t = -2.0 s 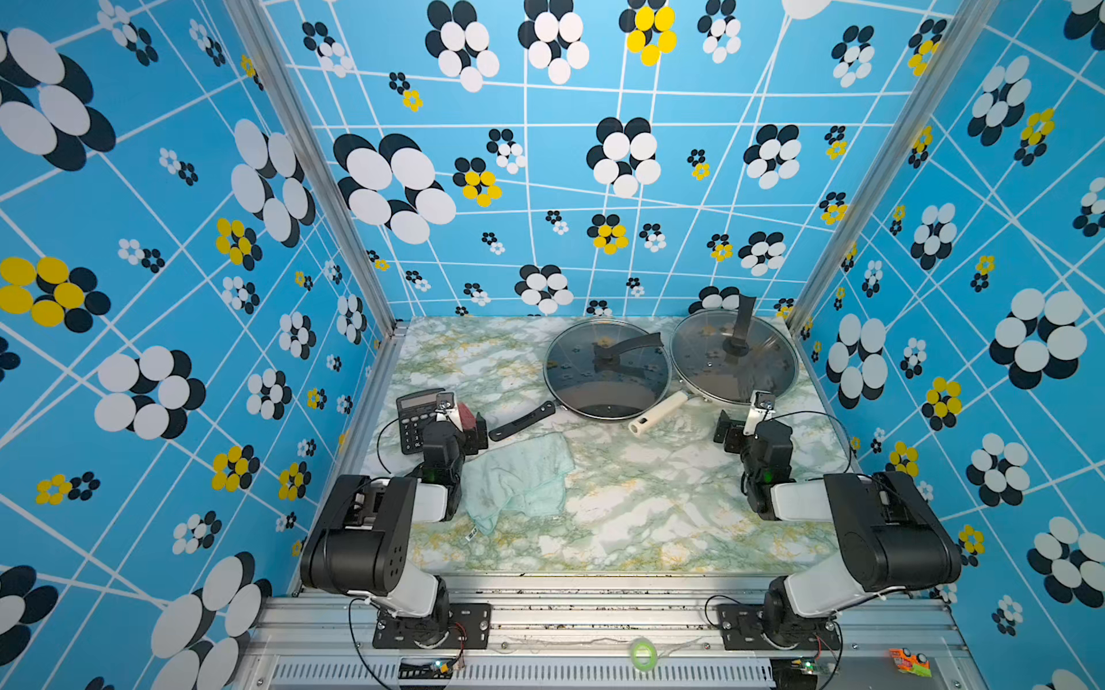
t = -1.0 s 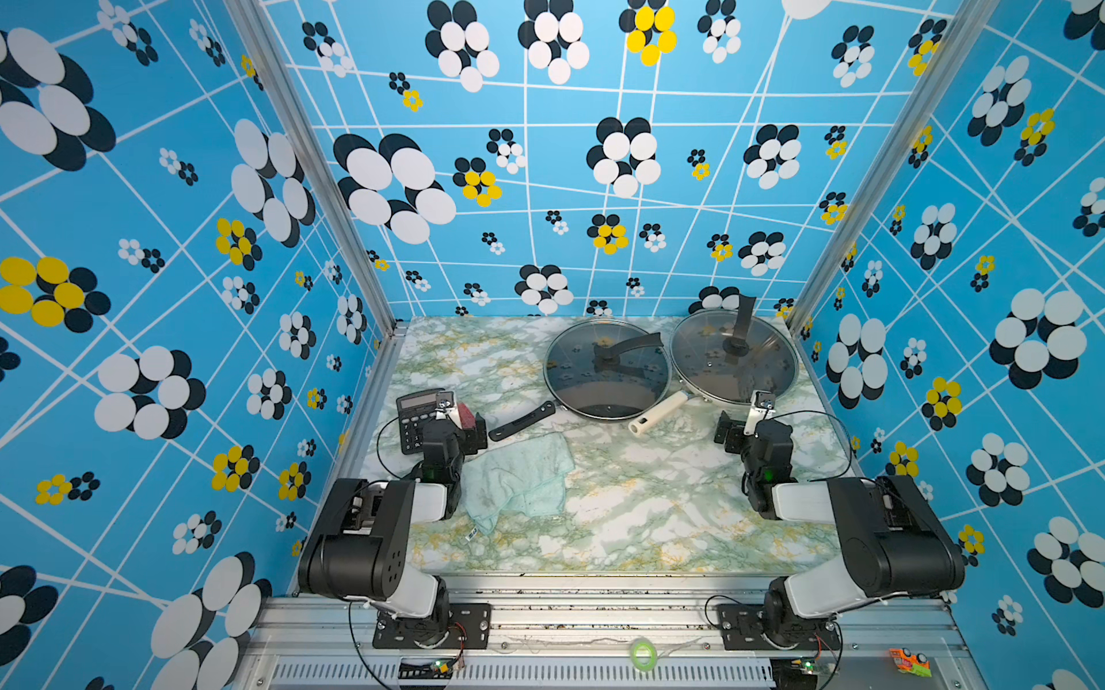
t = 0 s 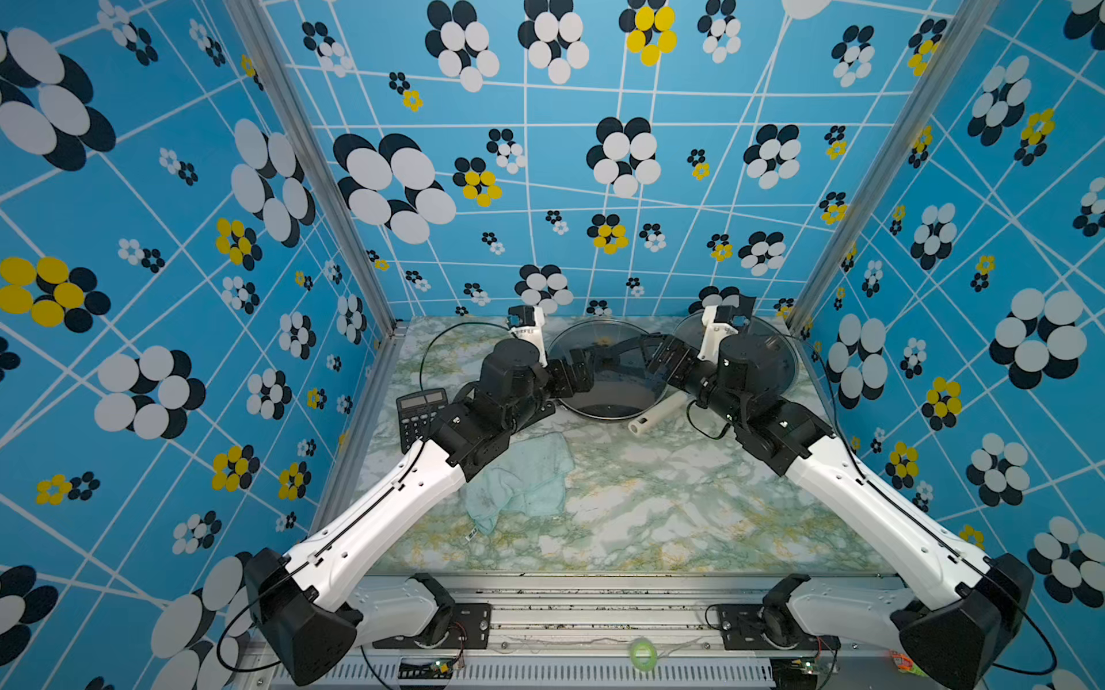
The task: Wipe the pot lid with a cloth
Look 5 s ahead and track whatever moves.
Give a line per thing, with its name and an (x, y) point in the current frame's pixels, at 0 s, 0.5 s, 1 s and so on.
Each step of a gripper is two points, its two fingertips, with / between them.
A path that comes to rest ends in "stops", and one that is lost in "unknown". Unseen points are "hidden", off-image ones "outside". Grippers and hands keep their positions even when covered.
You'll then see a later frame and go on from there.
light green cloth: (514, 480) (514, 480) (514, 480) (514, 480) (514, 480) (514, 480) (514, 480) (517, 480) (523, 471) (515, 466) (480, 466)
robot's left gripper: (547, 355)/(593, 350) (551, 372)/(598, 376) (523, 451)/(568, 462) (491, 477)/(538, 473) (479, 491)/(525, 478) (461, 501)/(505, 479) (450, 508)/(493, 482) (465, 489)/(508, 473) (480, 468)/(515, 455) (504, 467)/(507, 465) (472, 458)/(475, 457)
robot's right gripper: (640, 339)/(673, 355) (719, 322)/(762, 338) (729, 338)/(768, 348) (734, 329)/(773, 340) (730, 337)/(764, 345) (729, 335)/(754, 341) (731, 335)/(744, 338) (740, 337)/(754, 340) (725, 334)/(741, 337) (734, 337)/(750, 340) (740, 328)/(755, 332)

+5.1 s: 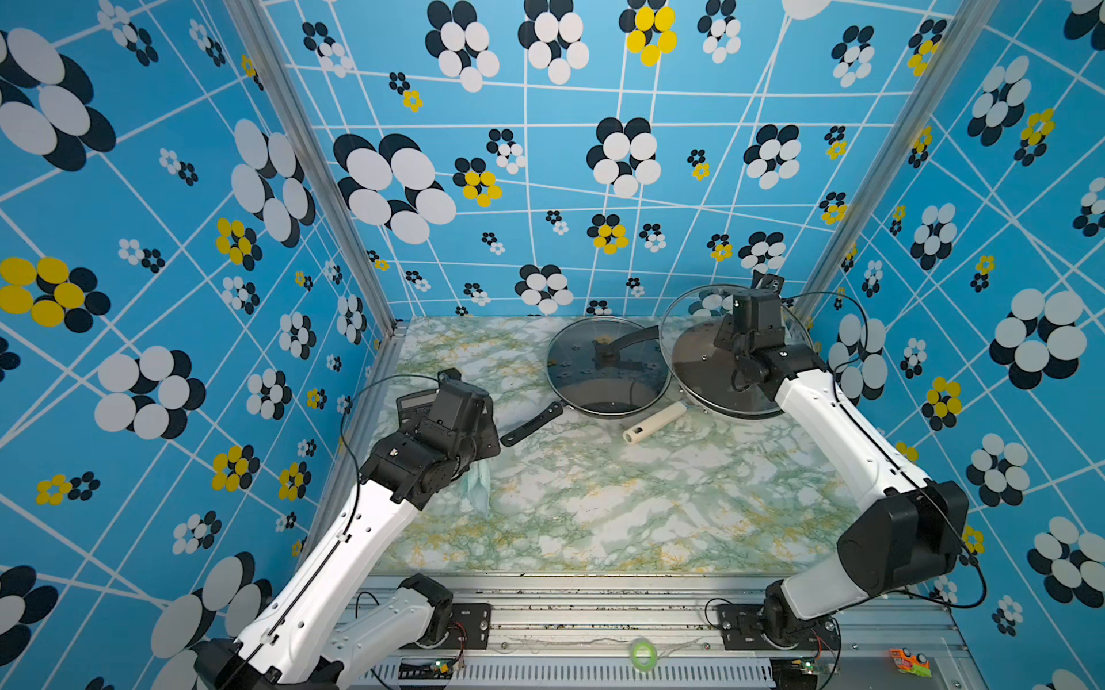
light green cloth: (473, 466) (575, 345) (639, 328) (634, 293) (618, 286) (647, 276) (636, 282) (644, 284) (603, 239) (612, 278) (622, 272)
glass lid of brown pan: (732, 350) (660, 312) (641, 302) (644, 267) (647, 240) (640, 244) (639, 250) (640, 251) (627, 261) (627, 241) (613, 249)
robot's left gripper: (479, 433)/(483, 432) (563, 326)/(566, 326) (649, 296)/(651, 296) (627, 202)/(629, 202) (628, 269)/(630, 268) (660, 242)/(662, 242) (646, 260)/(648, 260) (658, 259)/(660, 259) (602, 211)/(605, 211) (634, 277)/(636, 277) (639, 252)/(641, 253)
robot's right gripper: (736, 322)/(751, 327) (679, 285)/(684, 294) (643, 277)/(642, 287) (645, 264)/(641, 274) (659, 221)/(653, 230) (653, 227)/(646, 235) (652, 231)/(645, 239) (653, 228)/(646, 236) (634, 244)/(629, 253) (640, 194)/(633, 201) (622, 209)/(618, 217)

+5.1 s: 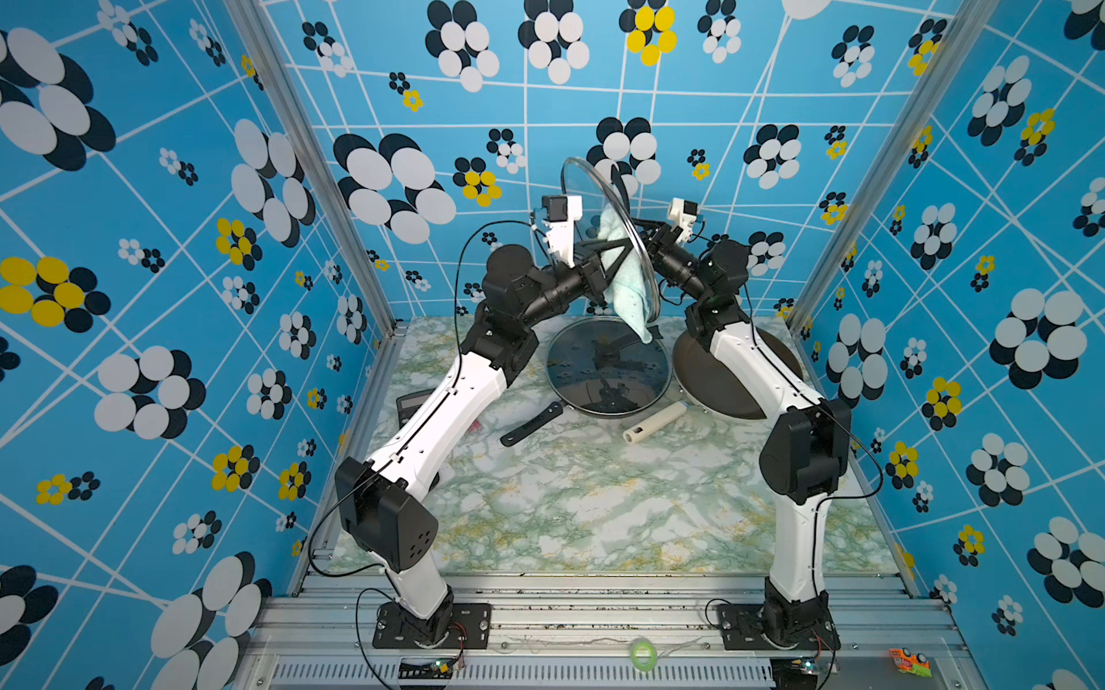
light green cloth: (623, 271) (594, 267) (591, 300) (587, 334) (584, 346) (580, 338) (559, 317) (597, 298) (661, 311) (607, 324) (611, 317)
glass lid of brown pan: (611, 250) (610, 272) (622, 295) (633, 319) (635, 335) (627, 345) (628, 364) (614, 374) (613, 375) (618, 373) (619, 362)
robot's left gripper: (629, 241)/(631, 242) (607, 233)/(609, 233) (601, 291)/(603, 290) (539, 292)/(543, 291) (617, 356)/(620, 357) (583, 317)/(585, 317) (563, 296)/(566, 295) (601, 272)/(604, 272) (667, 310)/(670, 311) (579, 327)/(582, 327) (593, 311)/(596, 311)
robot's right gripper: (619, 218)/(615, 227) (621, 233)/(618, 241) (629, 226)/(628, 234) (633, 296)/(646, 296) (626, 295)/(639, 296) (621, 320)/(633, 315) (604, 358)/(612, 346) (595, 374)/(600, 360) (592, 380)/(595, 366) (596, 382)/(600, 368) (596, 370)/(601, 356)

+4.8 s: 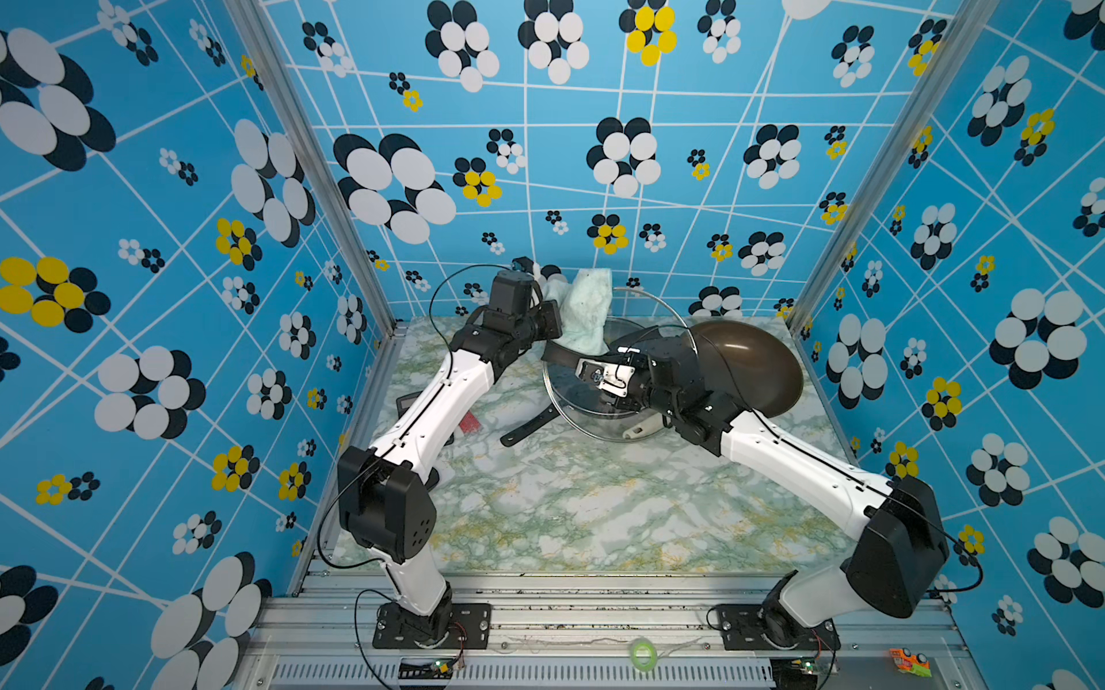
light green cloth: (584, 312) (665, 326) (588, 310) (566, 321) (621, 336) (616, 298) (616, 305) (627, 367) (571, 335) (535, 350) (528, 352)
glass lid of brown pan: (620, 364) (618, 359) (634, 339) (666, 293) (670, 303) (664, 335) (667, 348) (713, 324) (751, 354) (737, 358) (735, 361)
robot's left gripper: (555, 314)/(558, 314) (638, 314)/(641, 315) (514, 300)/(517, 299) (573, 303)/(577, 303) (636, 326)/(639, 327) (596, 273)/(599, 273) (593, 292)/(596, 293) (601, 342)/(604, 343) (561, 315)/(565, 315) (525, 333)/(529, 333) (525, 333)/(528, 333)
robot's right gripper: (596, 372)/(601, 358) (593, 363)/(599, 349) (603, 349)/(610, 336) (665, 268)/(679, 273) (672, 270)/(682, 279) (654, 313)/(668, 310) (652, 329)/(666, 324) (706, 300)/(720, 303) (759, 329)/(772, 334) (738, 329)/(750, 334) (736, 335)/(747, 340)

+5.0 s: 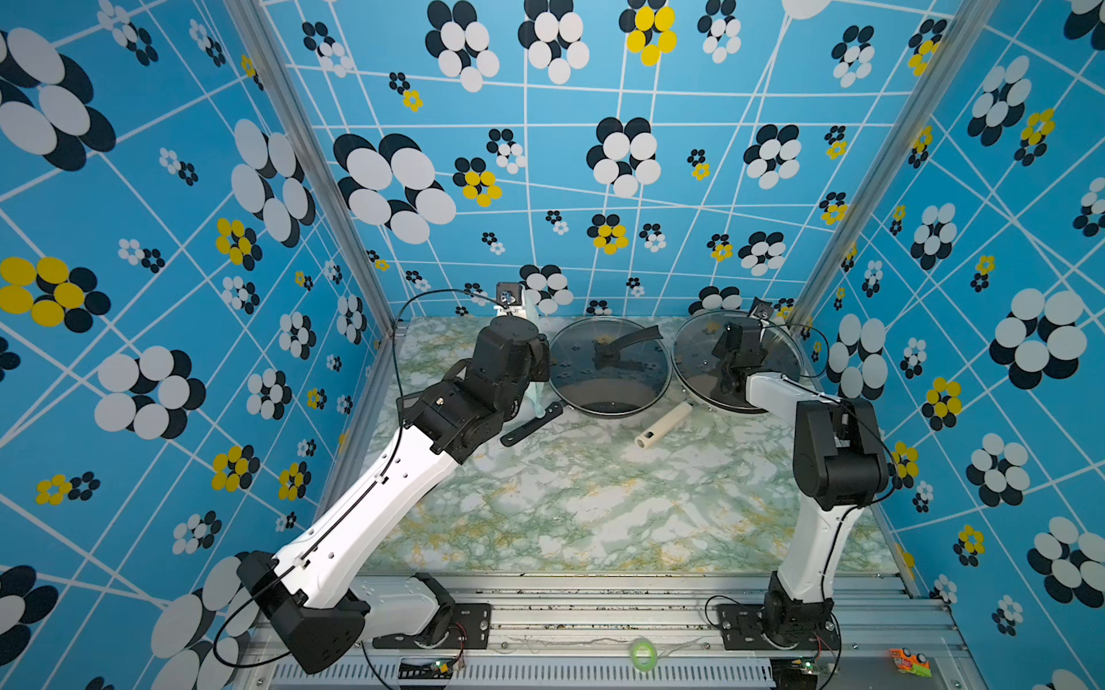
light green cloth: (528, 352) (528, 352) (528, 351) (528, 350) (528, 348) (546, 340) (580, 350) (596, 347) (597, 346) (597, 342) (613, 341)
robot's left gripper: (525, 333)/(528, 333) (526, 332)/(529, 332) (525, 331)/(528, 331) (520, 329)/(524, 329) (524, 327)/(528, 327) (542, 327)/(546, 327) (574, 331)/(577, 331) (594, 323)/(596, 323) (604, 326)/(606, 325) (606, 324)/(607, 324) (592, 325)/(608, 320)
robot's right gripper: (736, 335)/(747, 340) (737, 339)/(748, 345) (737, 340)/(748, 346) (736, 340)/(746, 346) (737, 315)/(766, 329) (719, 309)/(756, 327) (622, 356)/(659, 368) (594, 356)/(628, 350) (579, 366)/(611, 350) (584, 348)/(604, 338) (595, 340)/(597, 339)

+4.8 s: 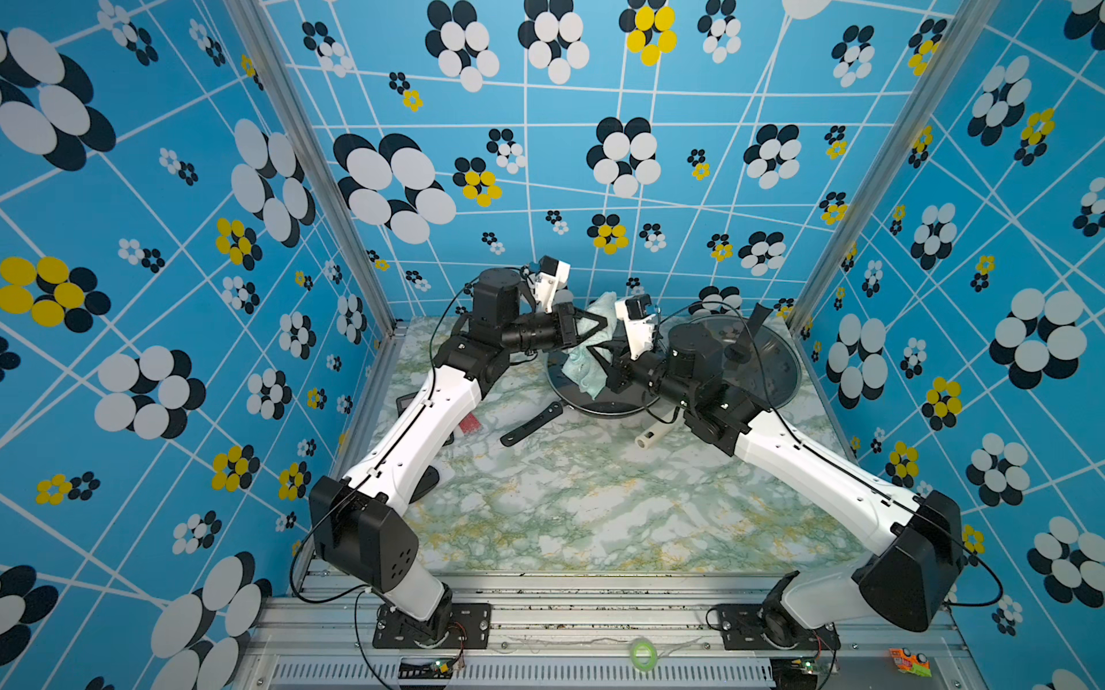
light green cloth: (592, 345) (636, 337) (680, 330) (717, 323) (709, 326) (707, 340) (710, 349) (722, 351) (718, 339) (676, 337) (626, 334)
glass lid of black pan: (610, 364) (610, 364) (610, 364) (610, 364) (610, 364) (610, 364) (614, 365) (626, 359) (600, 325) (581, 314) (582, 316)
robot's left gripper: (604, 323)/(606, 323) (567, 319)/(598, 318) (588, 340)/(615, 355) (602, 327)/(622, 345) (609, 334)/(623, 350) (612, 343)/(622, 357) (619, 347)/(625, 354) (632, 345)/(641, 352) (600, 282)/(612, 287) (563, 307)/(570, 300) (569, 303)/(573, 294)
robot's right gripper: (588, 343)/(591, 342) (618, 333)/(620, 332) (707, 319)/(710, 320) (728, 320)/(731, 321) (721, 319)/(724, 320) (716, 339)/(719, 339) (724, 347)/(727, 347) (730, 347)/(732, 348) (744, 337)/(746, 338) (675, 334)/(676, 334) (630, 334)/(632, 334)

